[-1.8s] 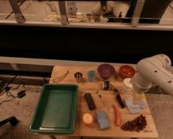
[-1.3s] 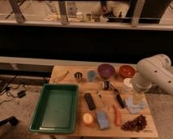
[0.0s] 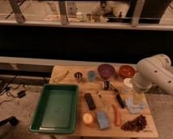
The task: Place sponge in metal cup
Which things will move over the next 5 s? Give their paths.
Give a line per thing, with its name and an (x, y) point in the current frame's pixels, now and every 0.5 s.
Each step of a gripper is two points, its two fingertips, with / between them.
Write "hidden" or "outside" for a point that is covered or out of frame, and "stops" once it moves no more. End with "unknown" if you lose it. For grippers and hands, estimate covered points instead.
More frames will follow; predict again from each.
robot's right gripper: (135, 102)/(130, 82) (135, 102)/(130, 82) (135, 102)/(130, 82) (135, 103)/(129, 83) (129, 108)/(123, 87) (120, 117)/(109, 95) (118, 124)/(104, 102) (118, 124)/(104, 103) (112, 132)/(98, 110) (109, 129)/(96, 109) (108, 131)/(95, 110)

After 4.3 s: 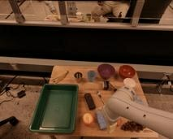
robot's right gripper: (110, 131)/(97, 110) (108, 130)/(96, 109) (106, 132)/(94, 113) (105, 132)/(93, 113) (105, 130)/(93, 112) (105, 129)/(94, 110) (106, 128)/(96, 109) (106, 128)/(97, 110) (104, 124)/(100, 114) (103, 120)/(102, 116) (102, 116)/(102, 114)

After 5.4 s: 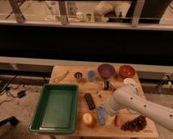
blue sponge: (102, 115) (97, 113) (92, 111) (92, 111) (88, 106) (80, 99) (75, 91) (74, 85) (72, 81) (73, 76) (74, 73)
robot's right gripper: (103, 113)/(102, 112) (98, 111)/(97, 110) (92, 109)/(92, 108) (92, 109)/(92, 108) (91, 107)/(90, 105) (81, 97)/(80, 96) (76, 89)/(75, 88) (74, 83)/(74, 82) (73, 80)/(72, 79) (72, 74)/(72, 73) (75, 72)/(75, 71)

